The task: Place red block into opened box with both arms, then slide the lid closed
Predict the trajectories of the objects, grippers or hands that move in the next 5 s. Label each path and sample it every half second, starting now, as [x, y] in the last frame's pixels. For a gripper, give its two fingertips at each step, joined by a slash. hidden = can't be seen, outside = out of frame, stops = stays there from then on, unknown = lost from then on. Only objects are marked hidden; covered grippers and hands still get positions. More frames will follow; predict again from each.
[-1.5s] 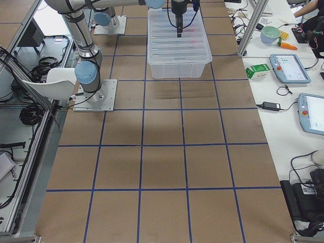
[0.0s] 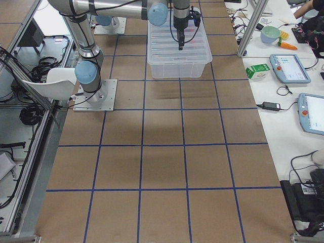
clear plastic box lid: [177, 34] [177, 34] [177, 34] [177, 35] [178, 36] [178, 40] [178, 44] [178, 47] [178, 51] [178, 53] [178, 54]
robot's left gripper: outside outside outside outside outside outside/[182, 2] [172, 6]/[181, 9] [173, 11]/[181, 14] [173, 13]/[182, 17] [174, 15]/[180, 18] [176, 13]/[179, 14]
robot's right gripper: [179, 37]/[180, 47] [182, 54]/[183, 64] [184, 58]/[185, 69] [185, 60]/[186, 71] [185, 64]/[186, 75] [186, 69]/[187, 80] [186, 72]/[187, 83] [186, 76]/[188, 88] [185, 80]/[187, 92] [185, 84]/[187, 96] [184, 86]/[187, 98]

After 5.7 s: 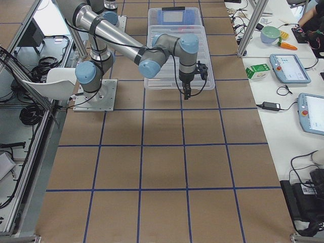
robot's left gripper: outside outside [176, 7]/[178, 9] [175, 16]/[176, 18] [175, 23]/[175, 25] [176, 27]/[177, 30] [177, 31]/[178, 33] [177, 33]/[177, 36] [177, 28]/[179, 34] [179, 18]/[181, 24] [178, 2]/[181, 9]
robot's right gripper: [184, 87]/[186, 99] [183, 78]/[185, 91] [175, 61]/[176, 74] [173, 50]/[174, 62] [178, 36]/[177, 47] [180, 32]/[179, 43] stops

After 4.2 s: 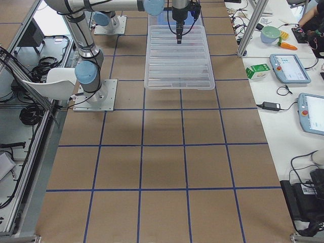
clear plastic box lid: [178, 56] [178, 56] [178, 56] [178, 56] [178, 56] [178, 56] [178, 56] [178, 56] [178, 54] [178, 50] [178, 44]
robot's left gripper: [178, 25]/[180, 31] [180, 13]/[182, 19] outside/[177, 1] outside outside outside outside outside stops
robot's right gripper: [180, 33]/[179, 43] [180, 33]/[179, 43] [180, 33]/[179, 43] [180, 41]/[181, 51] [179, 59]/[182, 71] [174, 77]/[176, 91] [175, 91]/[177, 105] [176, 97]/[177, 111] [178, 92]/[179, 105] [179, 86]/[181, 99] [181, 78]/[182, 90]

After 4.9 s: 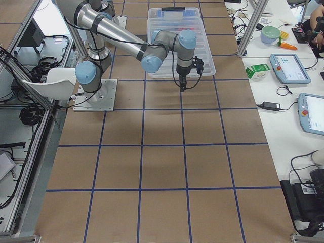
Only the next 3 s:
clear plastic box lid: [178, 45] [178, 41] [177, 37] [177, 34] stops
robot's right gripper: [181, 79]/[182, 92] [182, 70]/[182, 82] [183, 64]/[183, 75] [185, 62]/[186, 73] [190, 46]/[191, 58] [184, 33]/[184, 44] [182, 28]/[182, 38]

